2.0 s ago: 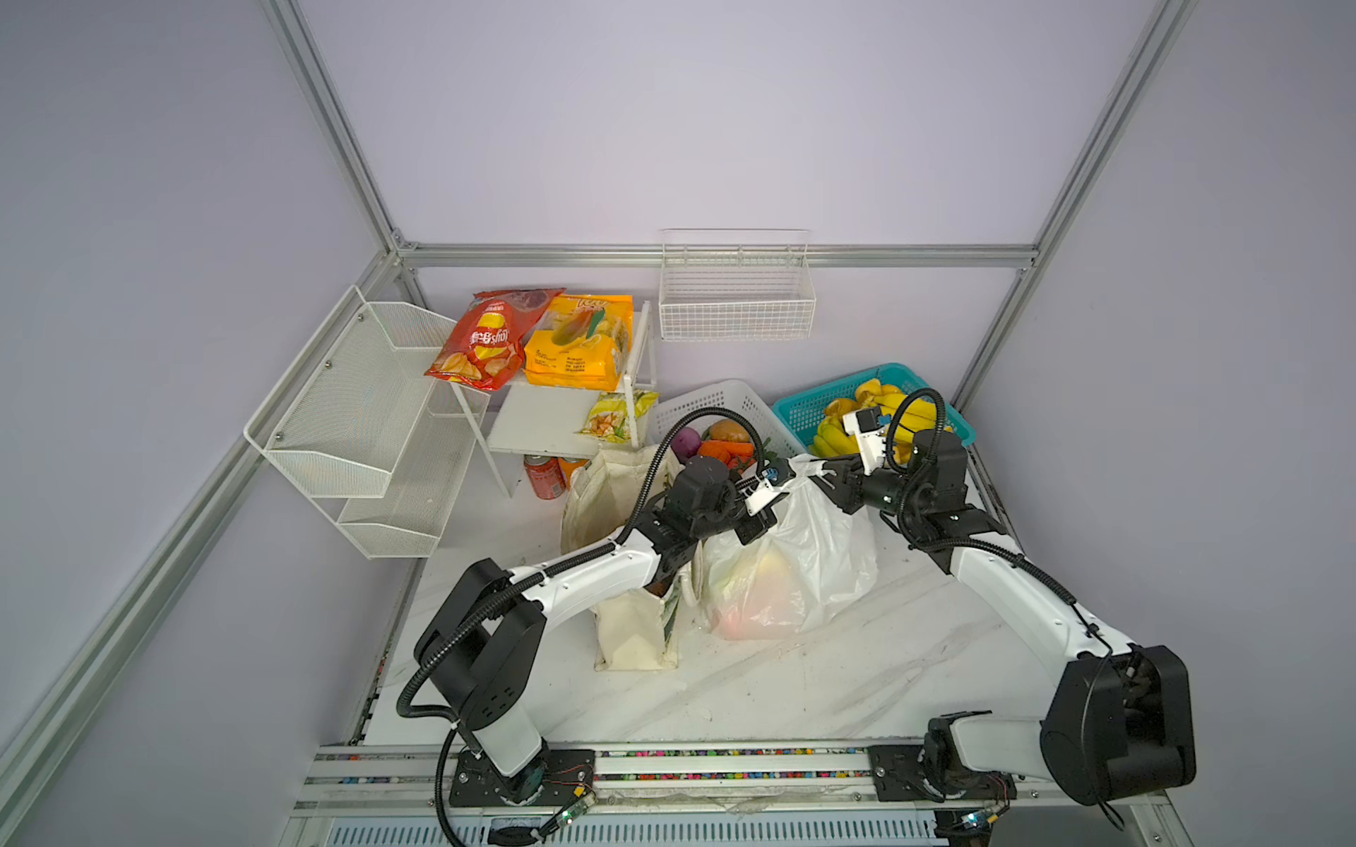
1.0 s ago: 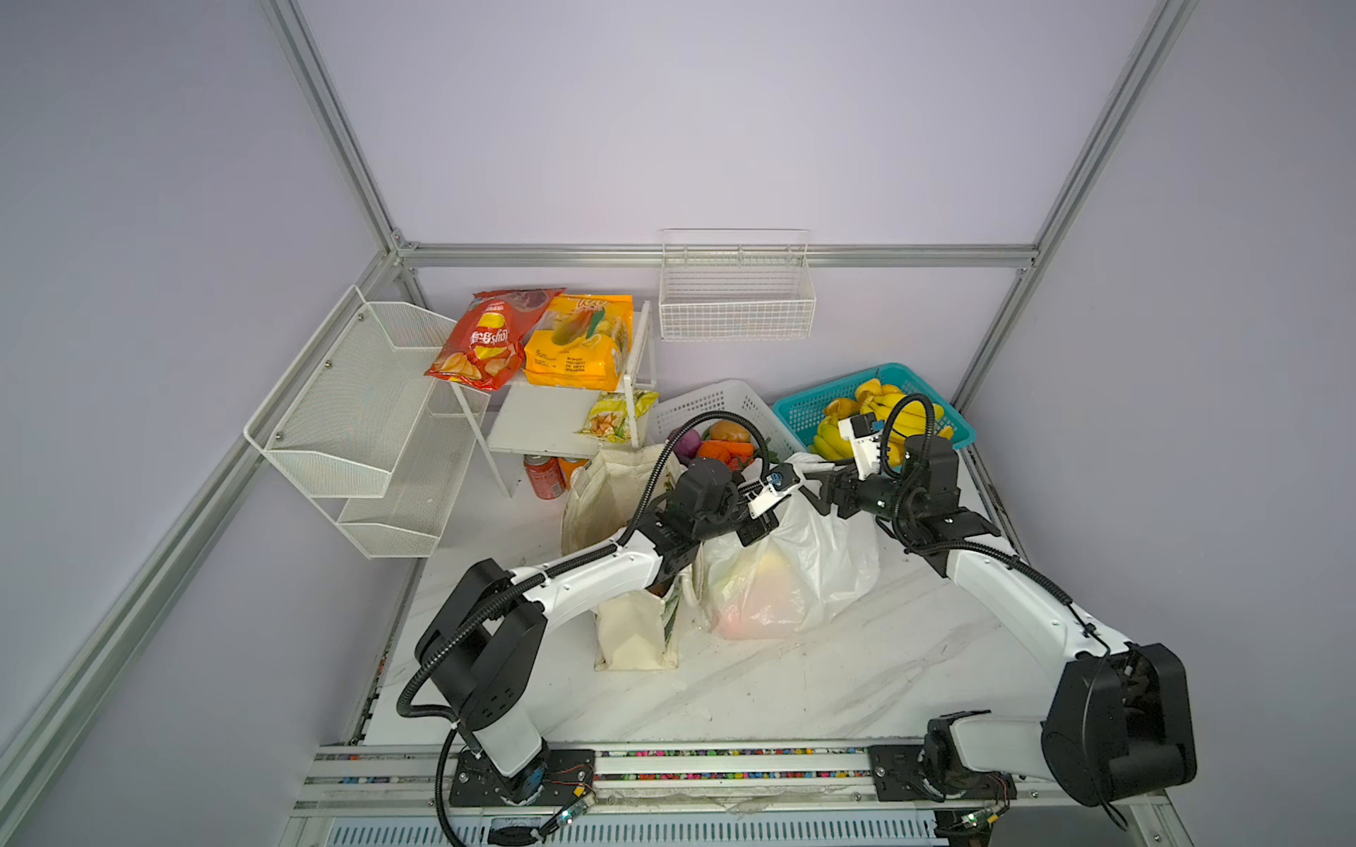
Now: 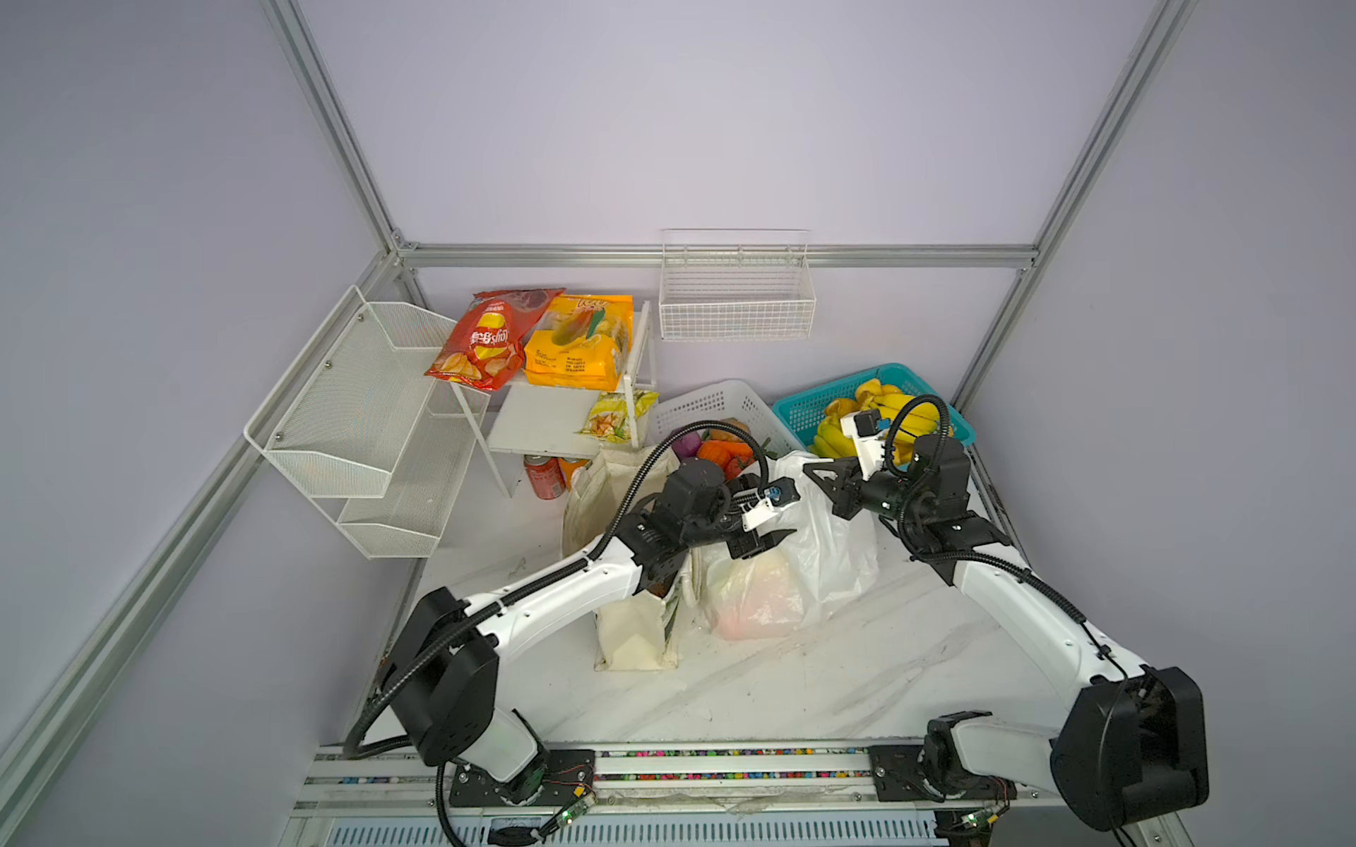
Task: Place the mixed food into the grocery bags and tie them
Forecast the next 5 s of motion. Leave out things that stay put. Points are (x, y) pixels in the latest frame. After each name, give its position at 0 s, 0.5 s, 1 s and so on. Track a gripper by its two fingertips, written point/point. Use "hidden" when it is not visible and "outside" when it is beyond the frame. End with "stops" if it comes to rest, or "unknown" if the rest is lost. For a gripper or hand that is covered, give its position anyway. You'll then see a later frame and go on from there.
robot's left gripper: (780, 490)/(794, 529) (762, 447)/(779, 490) (777, 471)/(787, 500) (785, 486)/(787, 493) (783, 487)/(784, 488) (783, 481)/(784, 482) (783, 481)/(783, 483) (772, 483)/(774, 494) (768, 484)/(769, 485) (767, 488)/(768, 489) (766, 475)/(775, 499)
robot's right gripper: (805, 468)/(806, 467) (804, 472)/(805, 471) (805, 471)/(806, 470) (804, 470)/(805, 469) (802, 482)/(826, 454) (788, 490)/(808, 457) (789, 481)/(797, 467) stops

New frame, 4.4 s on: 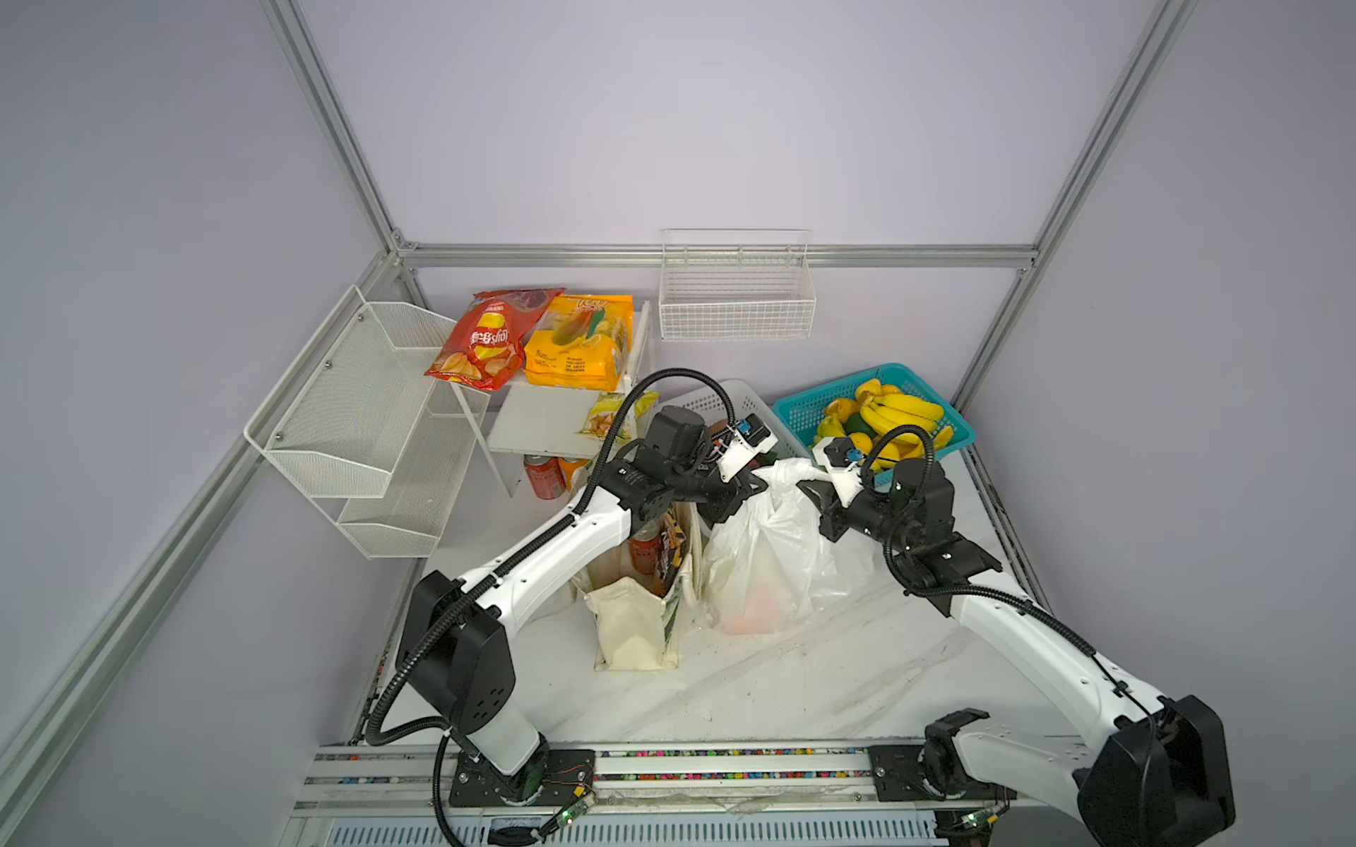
robot's left gripper: (766, 485)/(766, 486) (764, 475)/(774, 497) (776, 479)/(782, 501) (781, 483)/(781, 484) (782, 482)/(782, 484) (781, 483)/(781, 485) (773, 481)/(774, 487) (770, 482)/(771, 483) (780, 487)/(781, 488) (803, 502)/(806, 506) (800, 520)/(813, 541)

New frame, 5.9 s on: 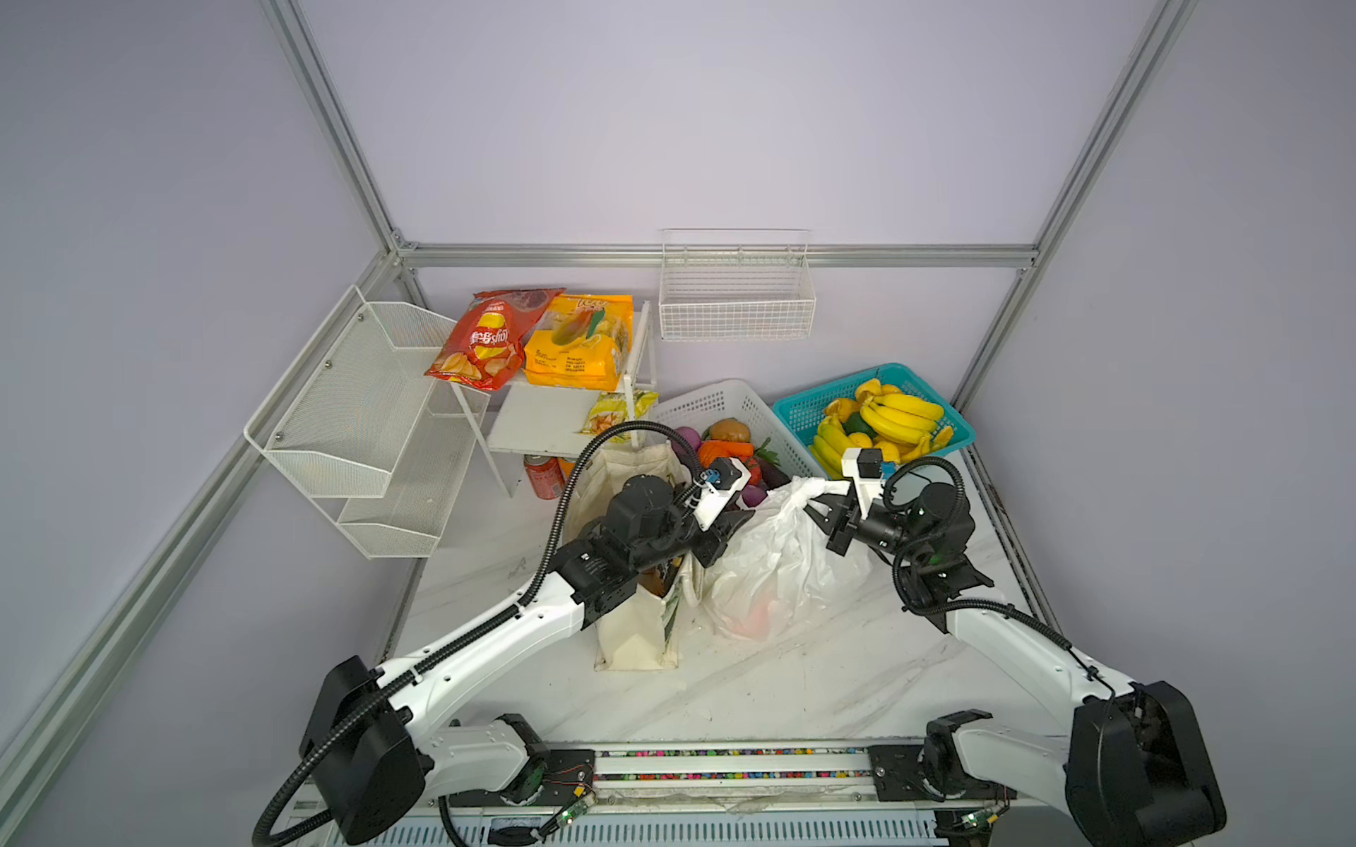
robot's left gripper: (741, 497)/(754, 513) (787, 525)/(794, 536) (784, 525)/(797, 545) (775, 513)/(783, 526) (789, 504)/(794, 514) (785, 507)/(791, 517) (784, 507)/(788, 514) (782, 510)/(786, 519) (786, 515)/(788, 521) (783, 510)/(783, 512) (781, 508)/(781, 509)
robot's right gripper: (791, 494)/(792, 493) (789, 493)/(789, 492) (797, 501)/(797, 500) (795, 506)/(795, 505) (794, 507)/(794, 506) (793, 509)/(794, 508) (794, 508)/(794, 507) (794, 507)/(794, 506) (794, 508)/(794, 507) (799, 503)/(803, 495) (833, 499)/(851, 487)

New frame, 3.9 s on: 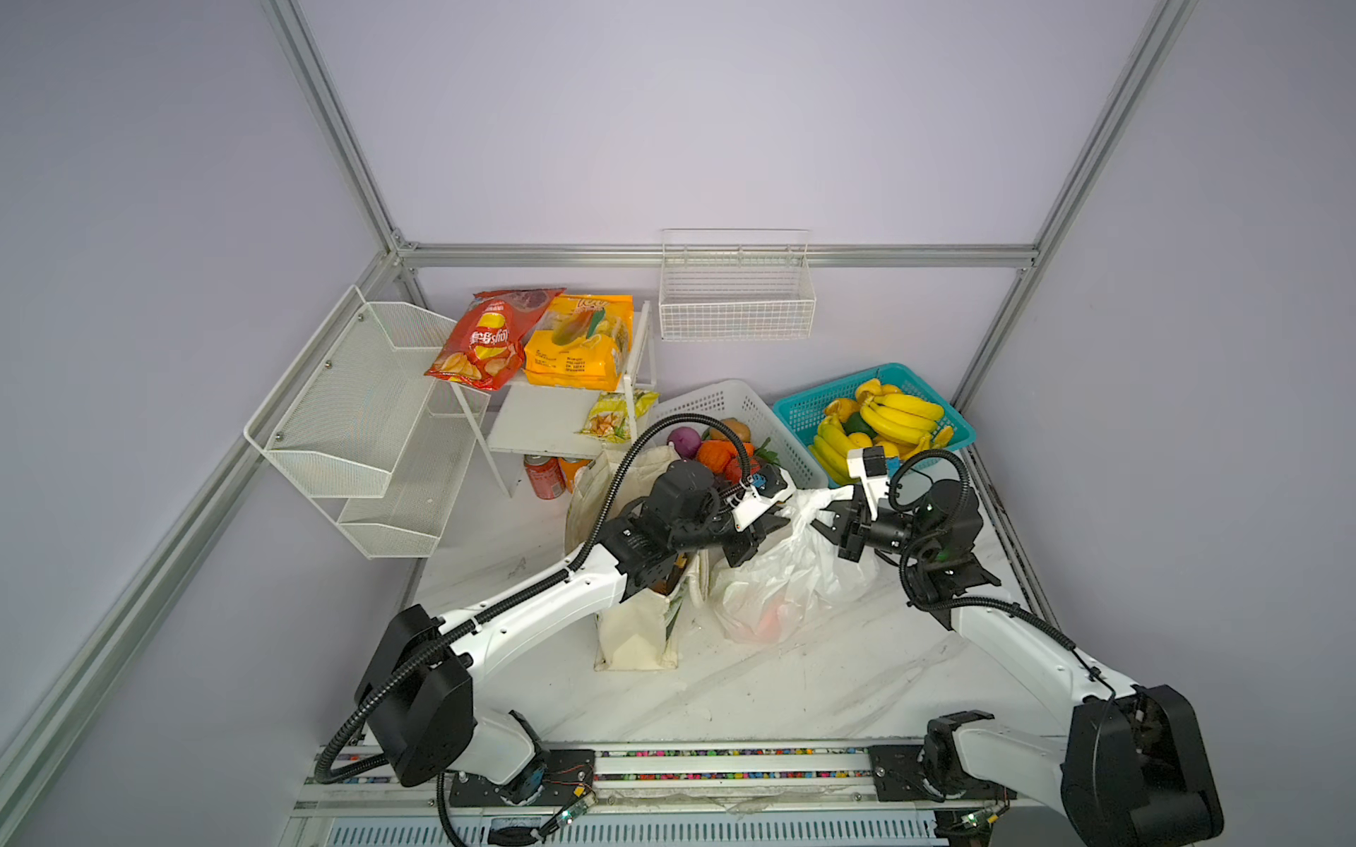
robot's left gripper: (785, 513)/(789, 522) (784, 512)/(784, 514) (780, 508)/(781, 509) (780, 505)/(781, 506) (779, 503)/(780, 504) (769, 491)/(769, 493) (751, 486)/(752, 487) (729, 482)/(730, 483) (722, 479)/(723, 480) (726, 473)/(739, 499) (734, 459)/(738, 491)
robot's right gripper: (794, 507)/(794, 507) (796, 503)/(797, 501) (827, 499)/(845, 486) (829, 485)/(840, 478) (836, 483)/(837, 483) (846, 488)/(847, 488) (857, 495)/(858, 495) (867, 500)/(868, 500) stops

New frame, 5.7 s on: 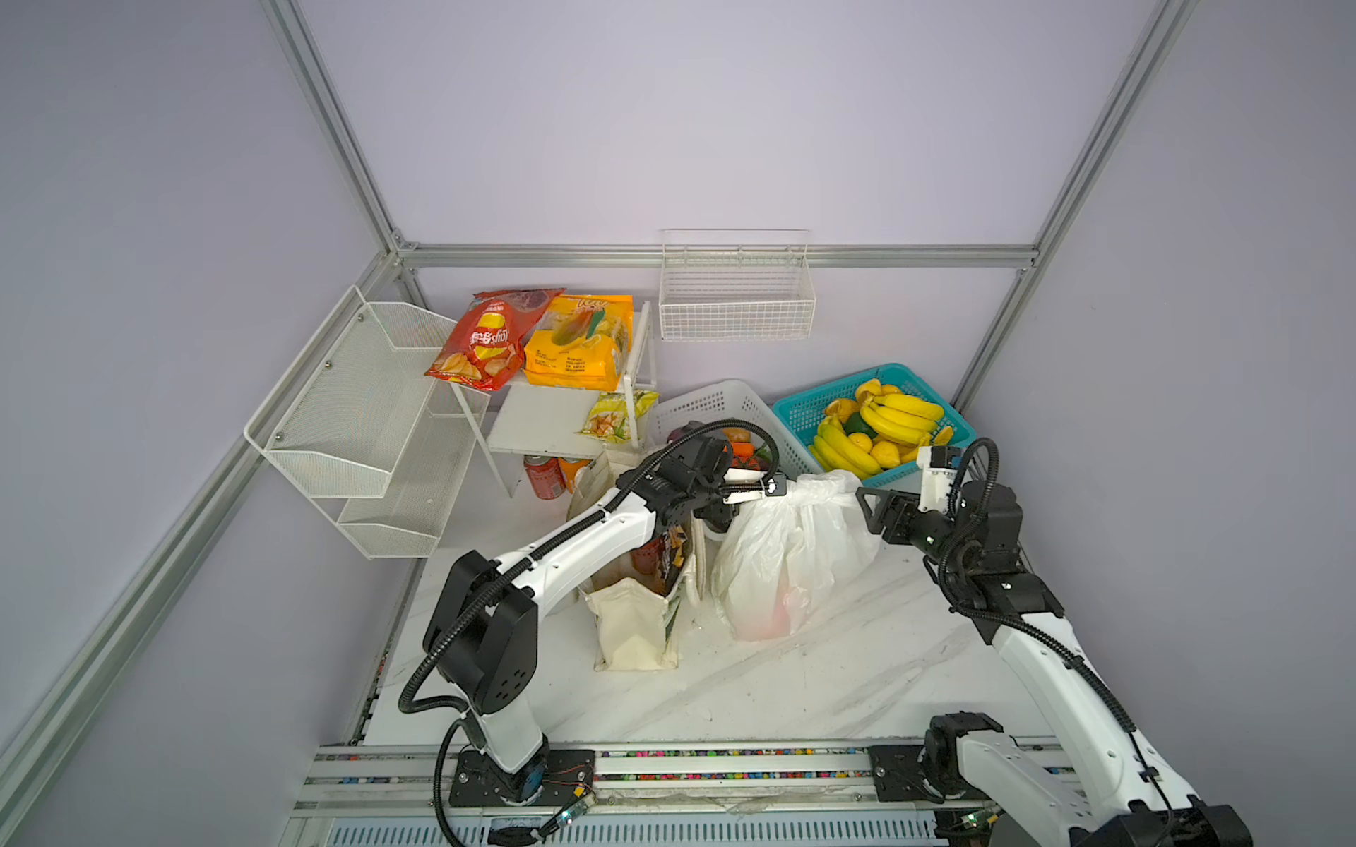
white plastic grocery bag: (792, 553) (792, 553) (792, 553) (796, 551) (802, 556) (805, 557) (807, 557) (809, 559) (834, 520) (770, 426) (632, 435)
robot's left gripper: (741, 479)/(741, 481) (744, 480)/(744, 481) (744, 477)/(744, 478) (740, 477)/(740, 478) (740, 489)/(740, 490) (737, 451)/(742, 486) (794, 452)/(811, 509) (818, 503)/(831, 542) (841, 506)/(841, 507) (773, 390)/(775, 391) (602, 393)/(604, 393)
robot's right gripper: (860, 490)/(890, 494) (850, 483)/(871, 492) (857, 498)/(864, 502) (876, 503)/(877, 504) (907, 526)/(907, 526) (905, 495)/(929, 505) (922, 445)/(966, 459) (931, 433)/(980, 450) (937, 428)/(986, 447) (1004, 369)/(1052, 394) (877, 406)/(916, 419)

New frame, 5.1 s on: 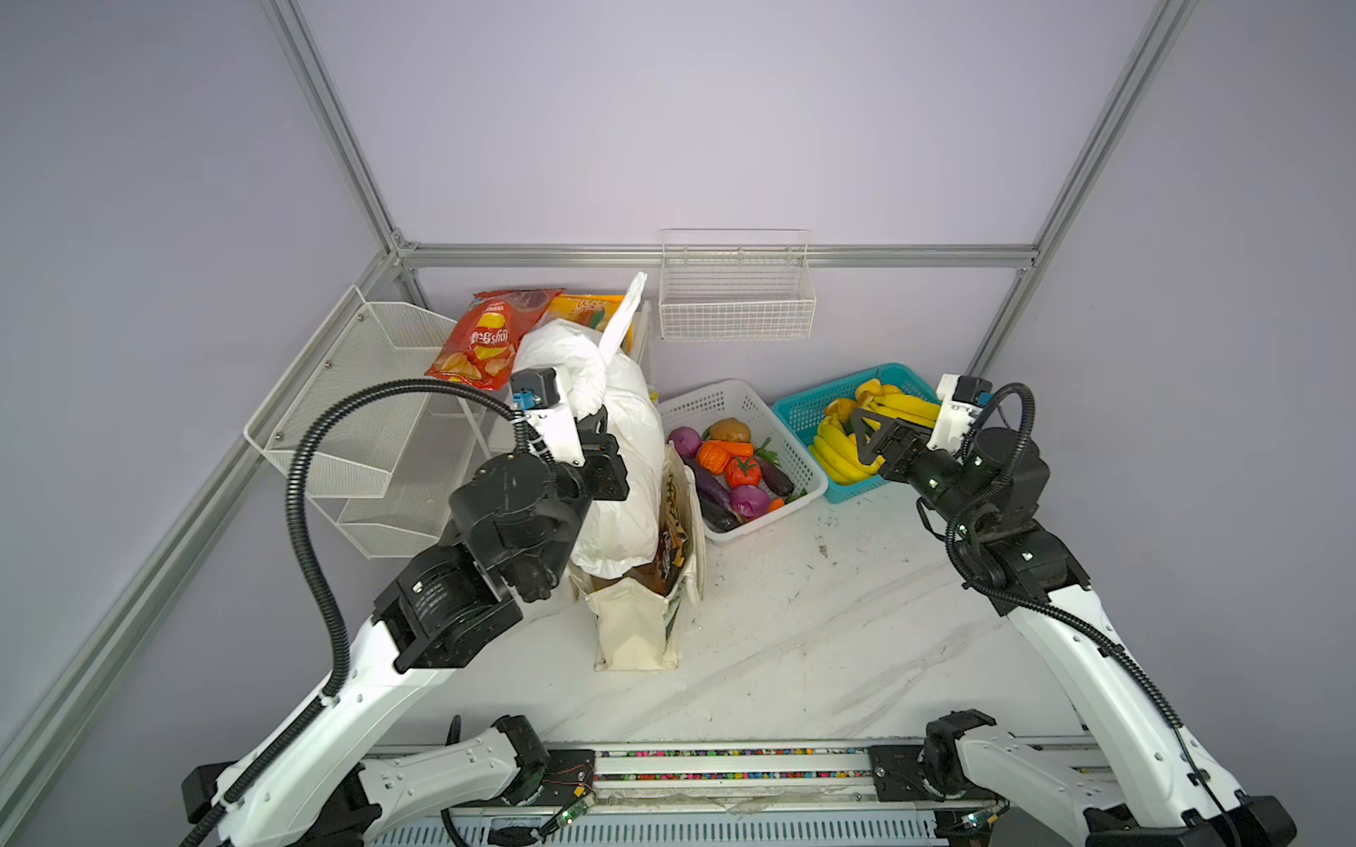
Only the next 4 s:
white plastic grocery bag: (591, 445) (623, 498) (627, 506) (629, 506) (629, 507) (629, 510) (629, 516) (628, 524) (627, 530)
robot's left gripper: (605, 410)/(607, 410) (628, 478)/(630, 478) (620, 511)/(621, 511) (638, 536)/(640, 536) (608, 487)/(658, 497) (602, 435)/(642, 440) (602, 490)/(636, 493) (612, 521)/(646, 524) (612, 540)/(649, 544)
robot's right gripper: (855, 412)/(893, 422) (809, 431)/(848, 436) (786, 443)/(825, 444) (784, 456)/(822, 456) (782, 457)/(820, 457) (783, 461)/(822, 461) stops

